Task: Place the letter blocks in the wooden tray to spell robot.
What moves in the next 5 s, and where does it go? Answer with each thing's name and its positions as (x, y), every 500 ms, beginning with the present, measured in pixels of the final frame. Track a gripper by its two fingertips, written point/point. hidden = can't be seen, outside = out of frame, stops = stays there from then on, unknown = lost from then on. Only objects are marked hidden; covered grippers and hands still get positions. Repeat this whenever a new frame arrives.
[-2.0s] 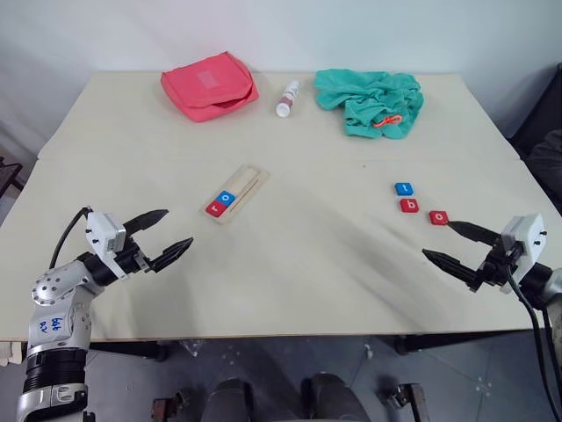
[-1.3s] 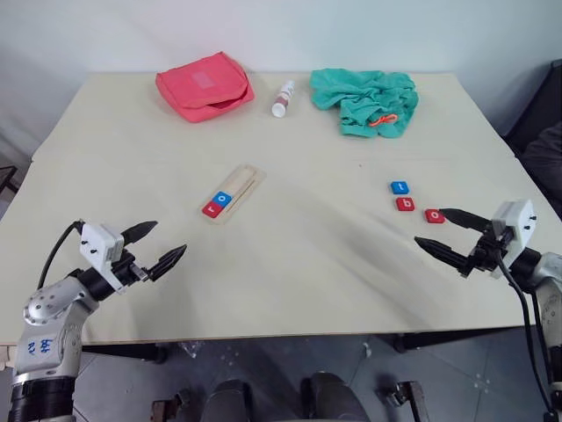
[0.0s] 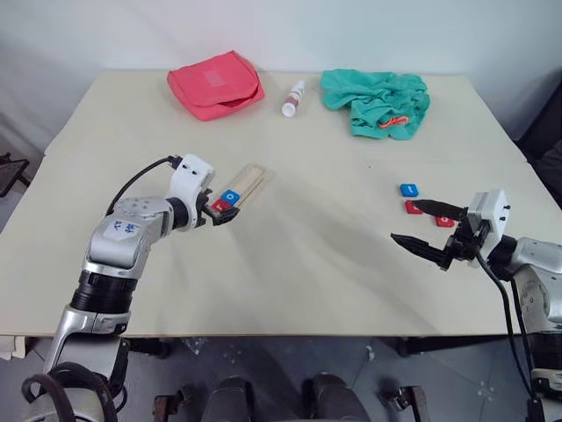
wooden tray: (242, 192) (243, 191) (242, 190) (241, 189) (236, 190) (235, 189) (300, 203) (333, 239) (342, 252) stops
red letter r block: (220, 207) (220, 204) (217, 202) (214, 200) (211, 202) (210, 202) (269, 211) (298, 238) (306, 247) (304, 248) (302, 249)
blue letter o block: (230, 197) (230, 196) (228, 195) (226, 193) (224, 194) (223, 194) (285, 207) (314, 236) (323, 247) stops
left gripper: (213, 191)/(239, 209) (212, 190)/(236, 207) (211, 190)/(233, 206) (209, 191)/(230, 206) (211, 189)/(233, 207) (209, 189)/(232, 207) (276, 196)/(287, 224) (306, 224)/(314, 255) (313, 235)/(322, 264) (314, 233)/(324, 262) (295, 201)/(304, 244)
right gripper: (390, 235)/(412, 203) (392, 239)/(413, 206) (392, 239)/(414, 206) (393, 239)/(414, 207) (393, 237)/(414, 206) (393, 237)/(415, 206) (402, 245)/(423, 213) (421, 271)/(442, 236) (431, 278)/(452, 241) (429, 275)/(451, 240) (429, 256)/(458, 232)

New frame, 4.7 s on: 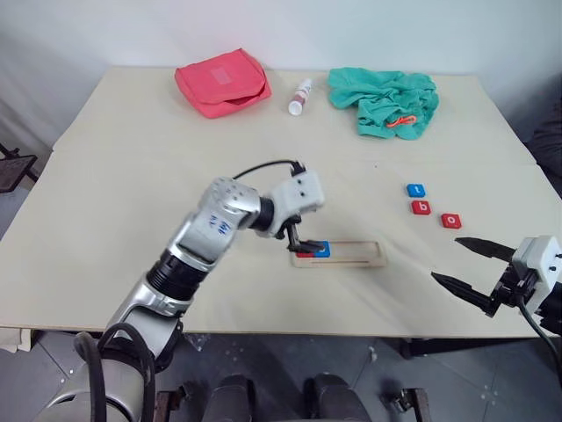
wooden tray: (340, 254) (337, 252) (335, 251) (334, 251) (332, 251) stops
red letter r block: (304, 250) (301, 249) (299, 248) (298, 248) (297, 248) stops
blue letter o block: (321, 249) (318, 248) (316, 248) (316, 248) (315, 247) stops
red letter b block: (421, 207) (417, 206) (414, 205) (413, 204) (411, 204) (410, 203) (408, 202) (403, 200) (405, 220) (407, 239) (405, 252)
red letter o block: (451, 221) (447, 218) (444, 217) (443, 217) (441, 216) (440, 215) (440, 215) hidden hidden (434, 215) (435, 215)
blue letter t block: (416, 190) (411, 188) (408, 187) (408, 187) (406, 187) (405, 186) stops
left gripper: (316, 207)/(326, 248) (282, 197)/(289, 241) (258, 201)/(263, 247) (253, 217)/(257, 263) (253, 216)/(258, 261) (256, 213)/(262, 259) (259, 213)/(266, 259) (260, 216)/(267, 263) (252, 219)/(258, 264) (243, 221)/(249, 265) (238, 221)/(244, 264)
right gripper: (431, 273)/(454, 239) (427, 245)/(460, 227) (421, 232)/(460, 225) (419, 236)/(459, 231) (423, 225)/(465, 221) (417, 209)/(456, 205) (402, 200)/(435, 194) (390, 201)/(420, 194) (393, 219)/(419, 214) (397, 237)/(417, 234) (393, 246)/(421, 241)

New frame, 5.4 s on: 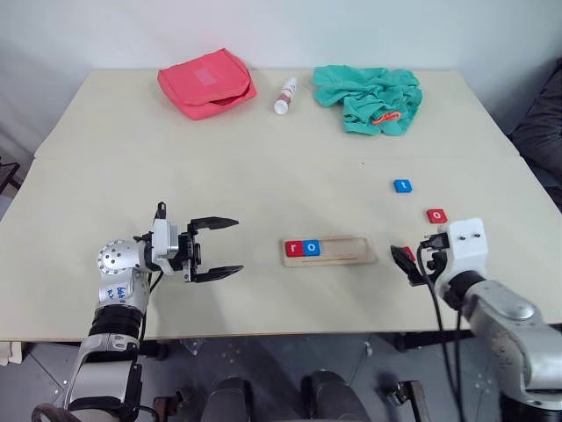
red letter b block: (404, 255) (402, 255) (401, 255) (400, 251) (383, 240) (330, 235) (332, 239) (331, 247) (334, 247) stops
left gripper: (239, 222)/(244, 266) (242, 223)/(247, 268) (236, 232)/(240, 279) (235, 234)/(239, 280) (233, 232)/(238, 279) (232, 228)/(236, 275) (231, 228)/(236, 274) (232, 228)/(237, 273) (237, 228)/(242, 273) (243, 224)/(247, 269) (244, 218)/(250, 263)
right gripper: (391, 245)/(427, 236) (407, 280)/(418, 245) (402, 274)/(401, 241) (397, 265)/(394, 241) (380, 250)/(381, 231) (326, 244)/(329, 226) (329, 248)/(330, 230) (332, 259)/(331, 231) (369, 256)/(382, 226) (443, 242)/(480, 225) (473, 248)/(512, 235)

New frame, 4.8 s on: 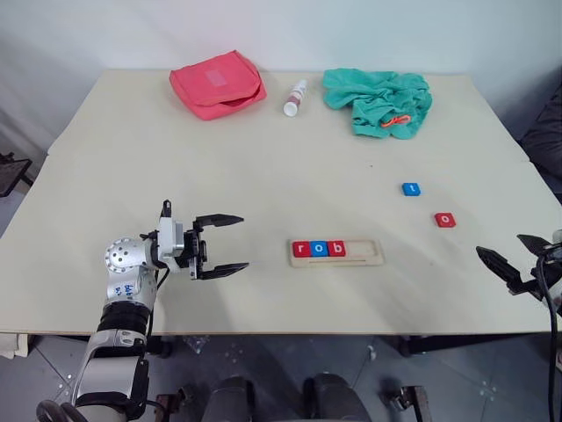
red letter o block: (445, 220) (446, 220) (446, 221) (443, 218) (446, 220) (445, 221) (438, 240) (430, 258) stops
left gripper: (244, 219)/(249, 264) (245, 218)/(250, 263) (245, 217)/(250, 262) (245, 218)/(249, 262) (245, 220)/(250, 266) (245, 224)/(249, 269) (246, 222)/(250, 266) (247, 217)/(252, 262) (245, 221)/(250, 266) (245, 222)/(250, 266) (236, 227)/(241, 273)
right gripper: (476, 247)/(517, 236) (469, 249)/(506, 235) (463, 249)/(498, 234) (456, 231)/(491, 220) (437, 219)/(469, 216) (434, 220)/(457, 217) (426, 238)/(449, 235) (418, 253)/(443, 250) (411, 255)/(447, 241) (422, 276)/(433, 243) (424, 275)/(425, 243)

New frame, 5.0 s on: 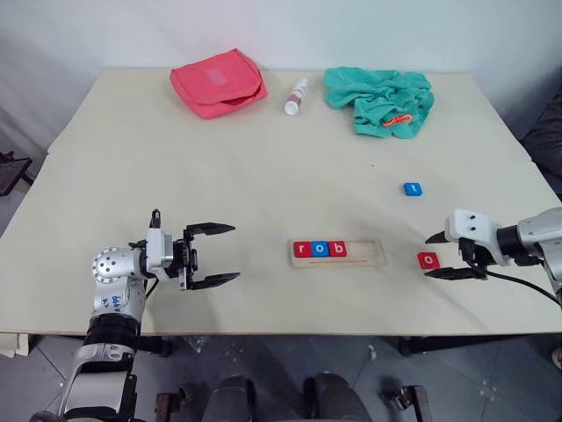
red letter o block: (429, 260) (396, 252) (364, 244) (354, 244) (351, 246) (355, 247) (356, 247) (351, 246) (350, 246) (352, 247) (355, 248)
blue letter t block: (413, 189) (414, 189) (416, 189) (409, 187) (408, 186) (413, 188) (413, 187) (409, 186) (407, 186) (406, 190) (404, 217)
left gripper: (235, 228)/(241, 273) (235, 229)/(241, 274) (235, 229)/(241, 275) (236, 231)/(241, 277) (236, 230)/(241, 276) (236, 227)/(241, 272) (244, 218)/(249, 263) (243, 225)/(248, 270) (241, 232)/(245, 279) (240, 233)/(243, 279) (236, 230)/(241, 277)
right gripper: (424, 274)/(425, 243) (394, 264)/(393, 239) (364, 254)/(361, 235) (354, 253)/(351, 234) (352, 259)/(346, 227) (384, 235)/(400, 205) (407, 198)/(438, 181) (400, 188)/(431, 178) (394, 189)/(423, 182) (399, 193)/(416, 187) (396, 220)/(416, 213)

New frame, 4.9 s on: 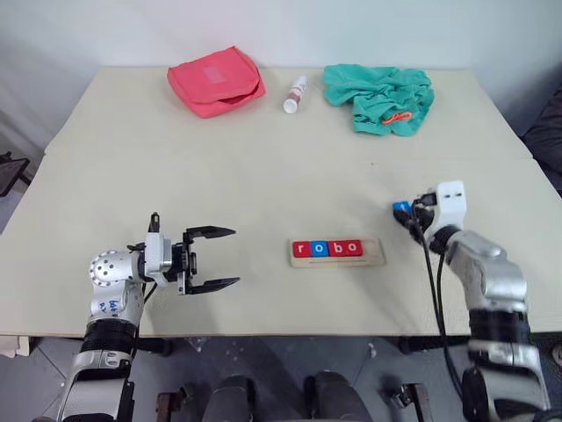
blue letter t block: (401, 208) (417, 251) (419, 255) (421, 258) (422, 258) (416, 247) (391, 242) (374, 244) stops
right gripper: (393, 212)/(413, 205) (407, 253)/(429, 248) (409, 261)/(434, 244) (412, 274)/(433, 244) (419, 274)/(425, 242) (415, 260)/(416, 235) (392, 253)/(392, 233) (377, 254)/(374, 234) (376, 257)/(370, 228) (366, 247)/(362, 228) (360, 240)/(359, 235)

